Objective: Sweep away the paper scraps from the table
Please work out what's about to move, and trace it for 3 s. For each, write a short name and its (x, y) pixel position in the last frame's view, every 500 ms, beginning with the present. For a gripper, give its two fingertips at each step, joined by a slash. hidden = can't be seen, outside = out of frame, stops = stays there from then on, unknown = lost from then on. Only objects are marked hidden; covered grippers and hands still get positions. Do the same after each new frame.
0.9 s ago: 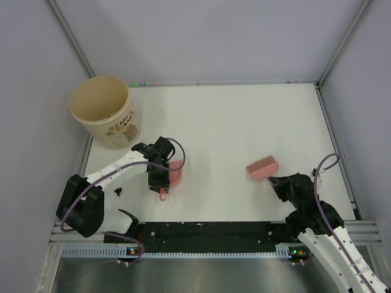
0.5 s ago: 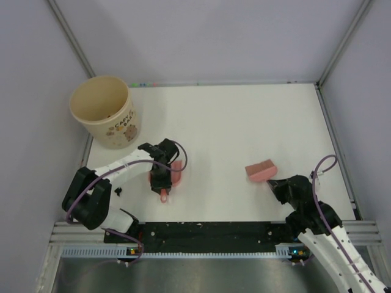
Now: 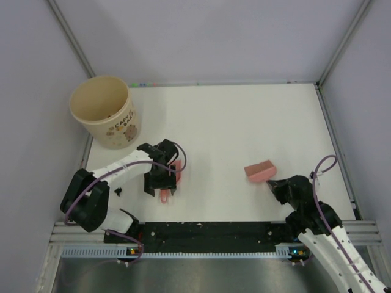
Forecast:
pink hand brush: (262, 175) (259, 176) (256, 177) (254, 180) stops
robot's left gripper: (155, 195)/(172, 194) (152, 184)/(172, 182) (143, 187)/(164, 183) (141, 188)/(161, 185) (137, 185)/(157, 181) (127, 177)/(148, 173) (116, 172)/(138, 165)
robot's right gripper: (269, 182)/(269, 183) (266, 186)/(266, 186) (263, 187)/(263, 187) (258, 186)/(265, 205) (259, 182)/(272, 201) (257, 139)/(275, 153) (258, 135)/(275, 147)

